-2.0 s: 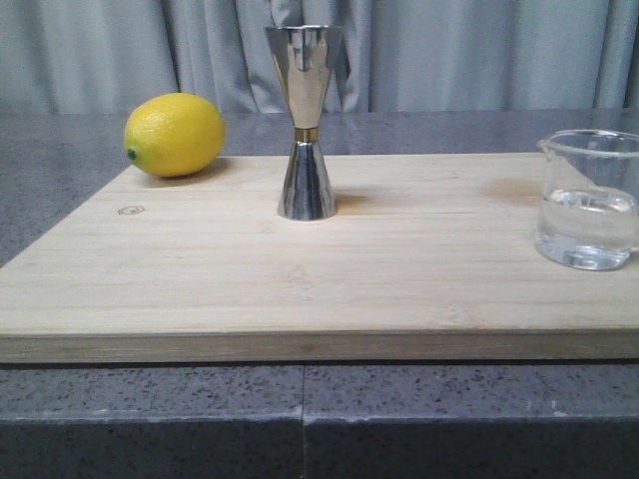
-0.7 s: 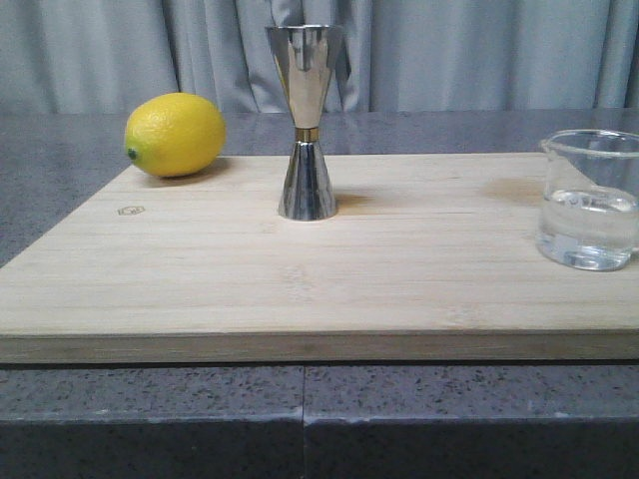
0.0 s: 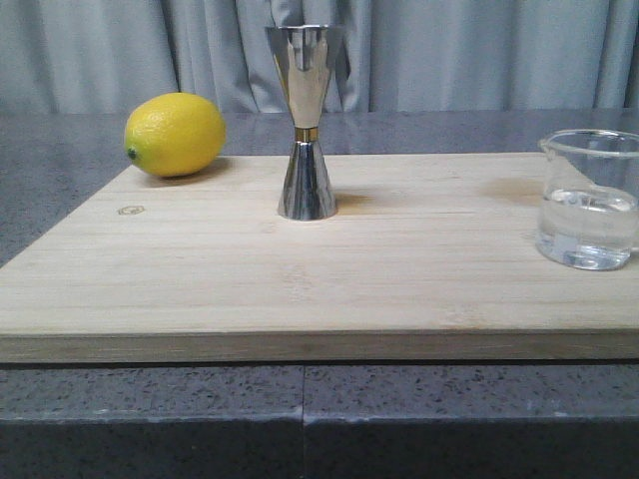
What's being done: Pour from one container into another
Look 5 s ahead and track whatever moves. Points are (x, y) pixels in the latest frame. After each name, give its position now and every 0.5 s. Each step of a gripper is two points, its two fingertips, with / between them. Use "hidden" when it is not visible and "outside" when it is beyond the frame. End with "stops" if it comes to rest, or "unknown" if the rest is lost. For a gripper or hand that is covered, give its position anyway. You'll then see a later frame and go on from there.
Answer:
robot's left gripper: outside outside outside outside outside outside (45, 52)/(56, 33) (143, 68)/(149, 50) (219, 69)/(229, 62) (277, 144)/(289, 153) (339, 138)/(355, 150)

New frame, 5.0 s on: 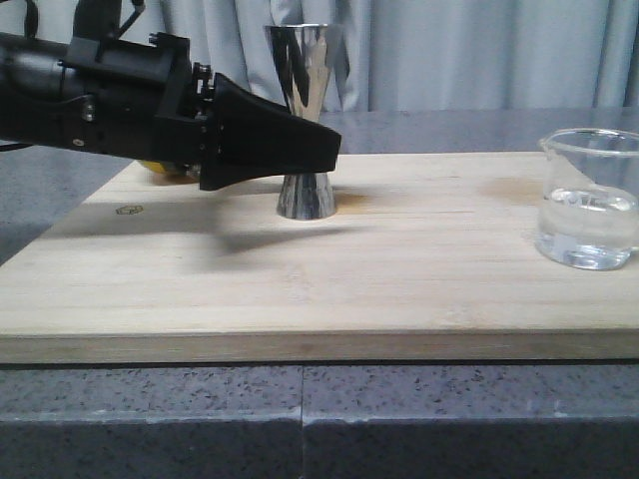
robot's left gripper: (339, 138)/(355, 150) (359, 134)/(377, 144) (363, 137)/(372, 142) stops
robot's right gripper: outside outside outside outside outside outside outside outside outside (607, 180)/outside (533, 201)/(620, 179)

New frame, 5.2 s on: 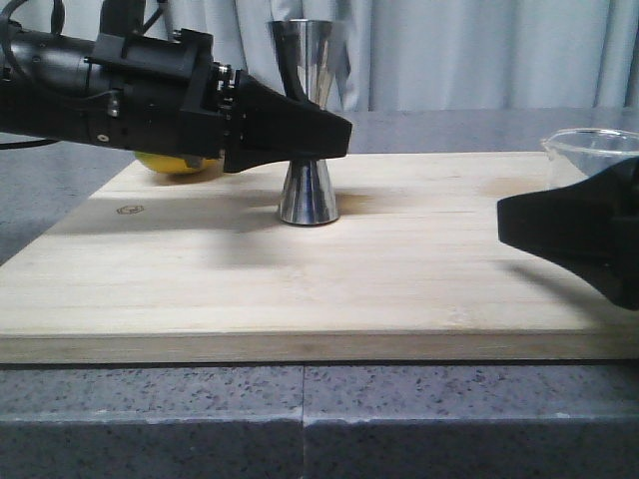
steel double-cone jigger: (308, 123) (308, 123) (308, 123) (308, 123) (308, 123) (308, 123) (308, 123) (308, 123) (310, 119) (322, 103) (329, 94)
small clear glass beaker: (592, 199) (564, 176) (530, 133) (488, 49) (453, 6) (407, 2) (391, 2) (392, 1) (394, 0) (409, 0) (417, 0)
robot's left gripper: (365, 138)/(370, 141) (365, 138)/(370, 141) (365, 138)/(370, 141) (365, 138)/(370, 141) (365, 138)/(370, 141) (365, 138)/(370, 141) (365, 138)/(370, 141) (365, 138)/(370, 141) (366, 134)/(370, 137) (377, 114)/(382, 115) (397, 94)/(403, 96)
robot's right gripper: (528, 208)/(606, 189) (539, 205)/(590, 193) (510, 140)/(561, 132) (487, 51)/(535, 36) (453, 5)/outside (418, 0)/outside (405, 10)/outside (408, 10)/outside outside outside outside

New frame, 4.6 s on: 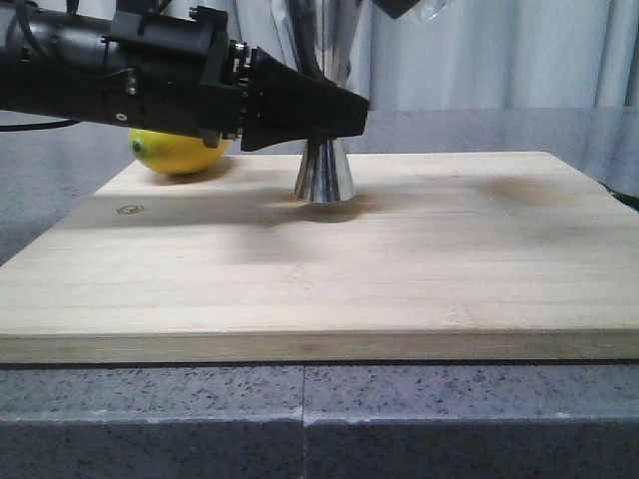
steel double-cone jigger: (324, 100) (331, 93) (335, 87) stops
robot's left gripper: (385, 111)/(390, 113) (397, 94)/(403, 96) stops

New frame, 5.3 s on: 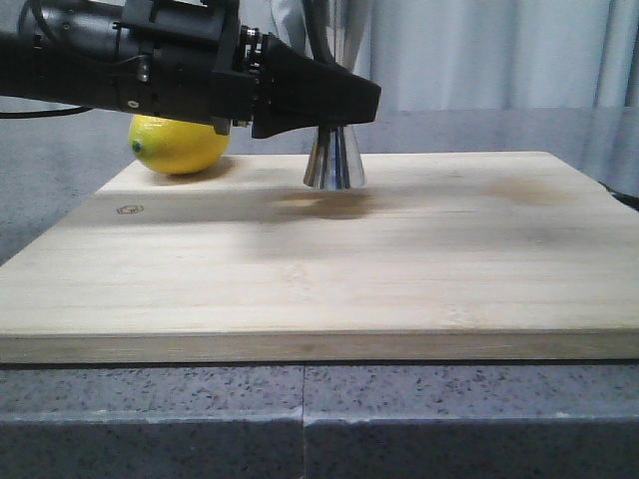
small clear glass beaker: hidden hidden hidden hidden hidden hidden hidden (551, 45) (515, 125) (526, 138) (534, 149)
robot's right gripper: outside outside outside outside outside outside outside (548, 64)/(592, 53) (515, 134)/(553, 120) (526, 155)/(565, 141) (520, 148)/(575, 127)

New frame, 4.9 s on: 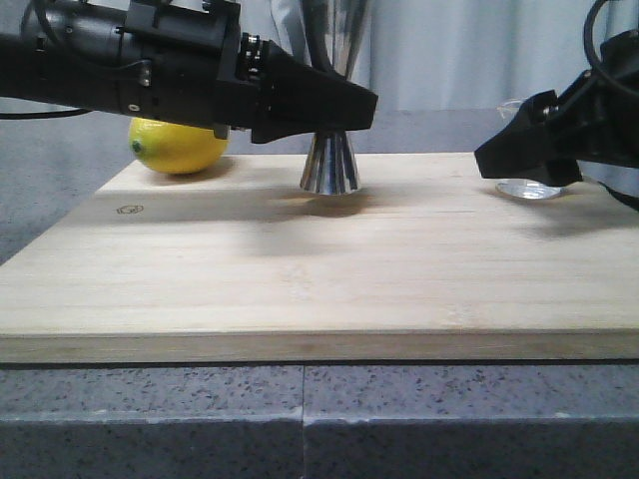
steel double-cone jigger: (333, 95) (333, 95) (333, 103) (313, 111) (312, 115) stops
robot's left gripper: (392, 105)/(398, 107) (392, 105)/(398, 107) (390, 115)/(395, 118) (368, 122)/(373, 126) (370, 131)/(375, 134) (354, 109)/(374, 115) (256, 64)/(274, 65) outside outside outside outside
robot's right gripper: (520, 159)/(572, 139) (545, 36)/(607, 13) (555, 3)/outside (554, 6)/outside (554, 6)/outside (557, 6)/outside outside outside outside stops

